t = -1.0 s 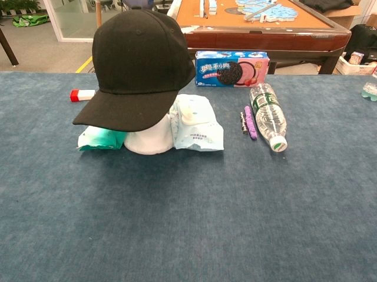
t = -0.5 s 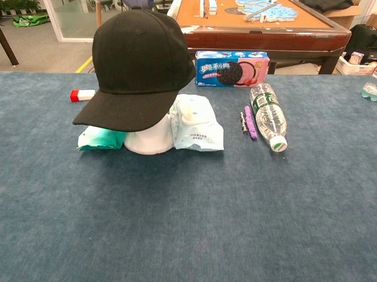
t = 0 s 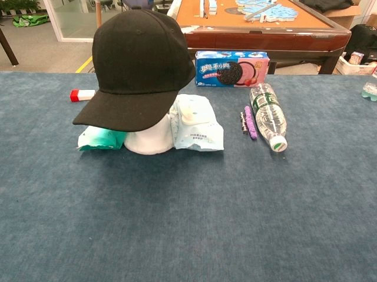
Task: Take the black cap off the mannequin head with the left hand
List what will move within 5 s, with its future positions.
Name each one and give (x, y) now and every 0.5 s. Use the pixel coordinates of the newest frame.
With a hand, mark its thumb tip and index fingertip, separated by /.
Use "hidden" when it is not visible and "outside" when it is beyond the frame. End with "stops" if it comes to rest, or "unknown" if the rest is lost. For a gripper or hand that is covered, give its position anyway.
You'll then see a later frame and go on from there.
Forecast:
black baseball cap: (137, 70) (137, 70) (137, 70) (137, 70) (137, 70) (137, 70) (137, 70) (139, 65) (140, 59) stops
left robot hand: outside outside (30, 142)/(27, 112) (57, 144)/(55, 117) (83, 141)/(81, 115) (99, 138)/(97, 114) (109, 136)/(108, 112) (111, 121)/(114, 89) (113, 106)/(127, 58) (114, 106)/(130, 58) (112, 97)/(124, 68)

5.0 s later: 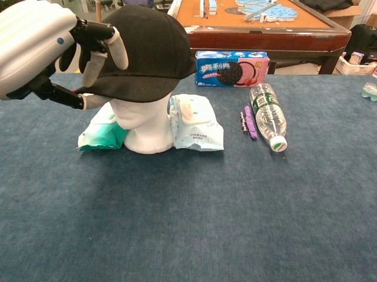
black baseball cap: (139, 56) (134, 50) (131, 48) (124, 40) (118, 30) (117, 21) (110, 13) (78, 23) (33, 55) (11, 85) (9, 113)
left robot hand: (112, 97)/(124, 68) (110, 82)/(121, 67) (107, 73)/(116, 59) (97, 49)/(105, 36) (89, 16)/(96, 6) (87, 2)/(94, 0) outside outside outside outside outside

